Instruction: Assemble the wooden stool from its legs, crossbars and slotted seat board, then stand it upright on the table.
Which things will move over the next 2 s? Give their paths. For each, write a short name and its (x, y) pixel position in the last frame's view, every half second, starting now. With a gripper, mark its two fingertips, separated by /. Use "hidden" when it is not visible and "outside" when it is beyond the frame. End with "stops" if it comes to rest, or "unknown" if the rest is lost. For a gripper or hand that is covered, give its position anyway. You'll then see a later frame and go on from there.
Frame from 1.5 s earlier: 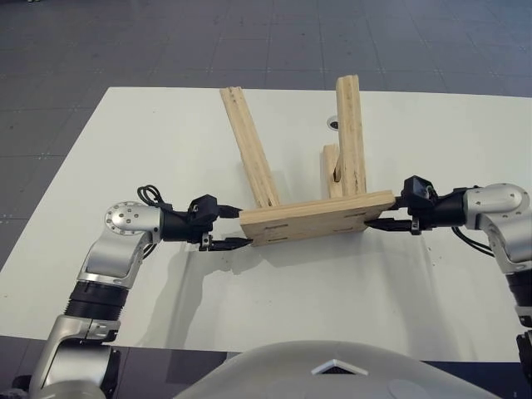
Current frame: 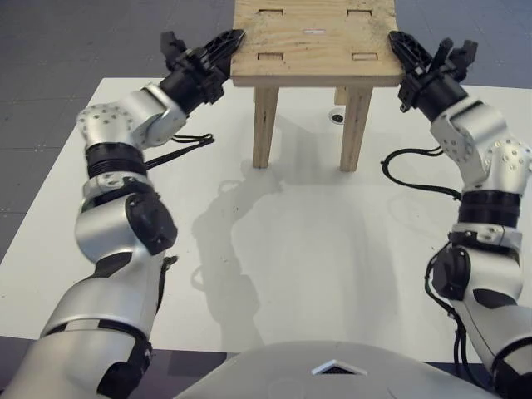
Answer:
wooden stool: (313, 68) (325, 67) stops
left gripper: (239, 50)/(244, 32) (161, 2)/(180, 0) (168, 24)/(193, 21) (212, 71)/(234, 69) (211, 78)/(232, 75)
right gripper: (391, 52)/(391, 32) (455, 0)/(439, 0) outside (385, 30)/(384, 12) outside

